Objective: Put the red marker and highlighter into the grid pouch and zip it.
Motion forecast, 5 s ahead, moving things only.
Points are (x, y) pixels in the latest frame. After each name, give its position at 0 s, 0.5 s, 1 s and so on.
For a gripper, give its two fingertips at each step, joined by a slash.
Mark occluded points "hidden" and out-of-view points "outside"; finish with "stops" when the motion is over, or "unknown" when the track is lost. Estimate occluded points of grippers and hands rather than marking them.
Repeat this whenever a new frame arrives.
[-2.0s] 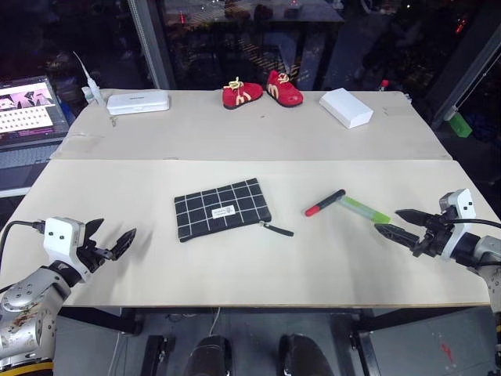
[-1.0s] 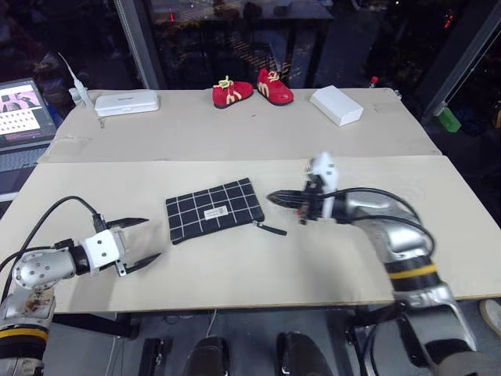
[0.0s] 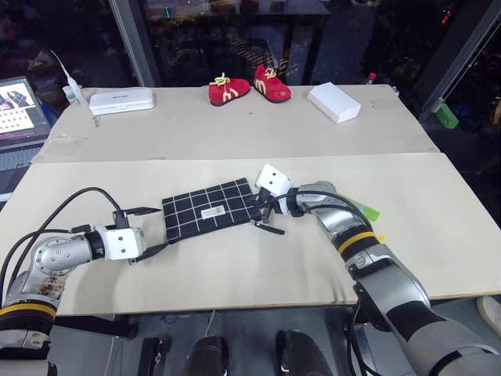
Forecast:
black grid zipper pouch: (211, 210) (213, 210) (216, 211) (217, 209) (219, 208) (218, 201) (218, 184) (217, 180) (217, 179) (218, 180) (218, 185)
left gripper: (162, 210)/(168, 244) (162, 207)/(170, 240) (171, 215)/(175, 249) (189, 204)/(189, 234) (196, 220)/(197, 235) (195, 219)/(197, 223) (196, 195)/(199, 198) (197, 191)/(199, 194) (199, 192)/(201, 196) stops
right gripper: (244, 197)/(243, 201) (242, 200)/(240, 203) (248, 205)/(247, 208) (249, 204)/(247, 208) (252, 203)/(250, 206) (258, 200)/(253, 205) (271, 193)/(260, 204) (266, 184)/(254, 195) (258, 182)/(254, 187) (248, 186)/(245, 189) (228, 201)/(225, 204)

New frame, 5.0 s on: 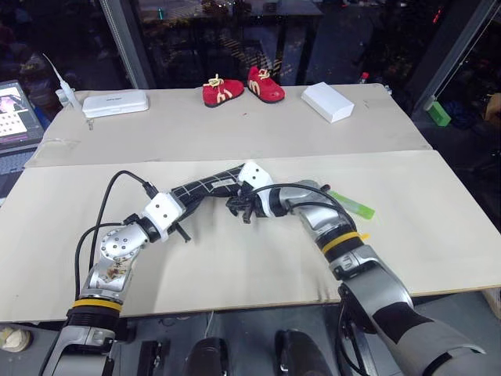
black grid zipper pouch: (218, 185) (222, 185) (222, 183) (231, 193) (231, 195) (231, 198) (231, 199) (230, 198) (229, 196) (227, 193) (225, 190)
green highlighter: (350, 204) (352, 205) (355, 206) (354, 206) (354, 206) (350, 210) (342, 211) (310, 206) (290, 202) (280, 195) (270, 187)
left gripper: (202, 195)/(204, 198) (204, 195)/(206, 198) (205, 193)/(207, 197) (201, 201)/(203, 204) (200, 202)/(202, 206) (200, 206)/(201, 210) (200, 209)/(201, 213) (199, 210)/(201, 214) (200, 211)/(201, 215) (202, 211)/(204, 215) (204, 211)/(206, 215)
right gripper: (228, 201)/(225, 204) (224, 203)/(219, 212) (240, 194)/(227, 218) (347, 172)/(330, 194) (365, 195)/(344, 210) (356, 203)/(342, 213) (345, 206)/(336, 215) (312, 201)/(304, 211) (290, 196)/(284, 208) (278, 189)/(273, 200) (266, 182)/(262, 192)

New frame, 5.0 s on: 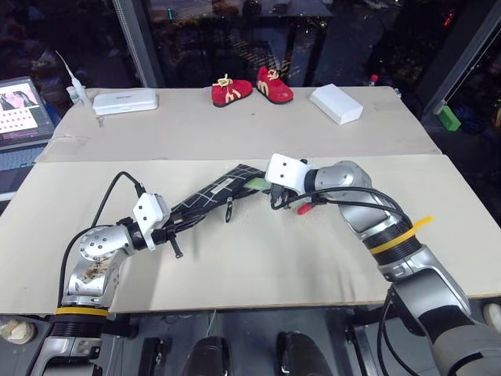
black grid zipper pouch: (225, 190) (228, 196) (232, 200) (237, 200) (239, 204) stops
green highlighter: (270, 187) hidden hidden (246, 197) (247, 201) (245, 200) (245, 201) (245, 200) (245, 200) hidden hidden
red and black marker: (317, 201) (317, 201) (317, 201) (318, 201) (314, 201) (315, 201) (315, 201) (321, 209) (318, 205) (306, 188) (290, 195)
left gripper: (204, 211)/(206, 215) (206, 211)/(208, 215) (209, 211)/(211, 215) (212, 213)/(213, 217) (213, 213)/(214, 217) stops
right gripper: (266, 182)/(262, 192) (251, 188)/(247, 200) (239, 192)/(235, 209) (276, 182)/(268, 212) (304, 189)/(300, 214) (308, 193)/(311, 218) (306, 196)/(308, 218) (306, 206)/(307, 217) (301, 199)/(300, 211) (285, 181)/(285, 194) (271, 189)/(271, 201)

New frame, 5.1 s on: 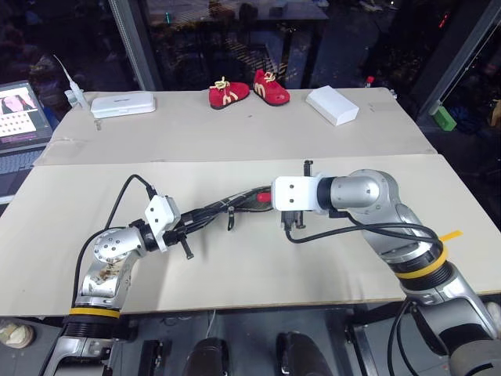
red and black marker: (287, 197) (262, 206) hidden hidden (237, 202) hidden hidden hidden hidden hidden hidden
right gripper: (268, 192)/(268, 204) (247, 199)/(247, 211) (228, 196)/(229, 209) (250, 198)/(249, 220) (278, 202)/(275, 229) (253, 213)/(246, 236) (224, 215)/(216, 233) (234, 213)/(232, 216) (280, 203)/(277, 206) (296, 192)/(294, 195) (311, 201)/(300, 212)

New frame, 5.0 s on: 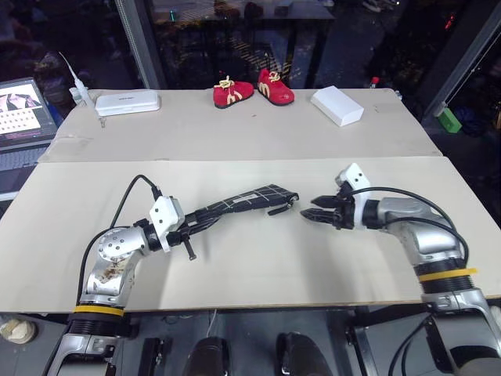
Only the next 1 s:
black grid zipper pouch: (246, 201) (268, 214) (264, 220)
left gripper: (219, 215)/(221, 219) (240, 219)/(240, 223) (234, 196)/(243, 227)
right gripper: (311, 201)/(300, 212) (336, 216)/(326, 230) (337, 214)/(325, 227)

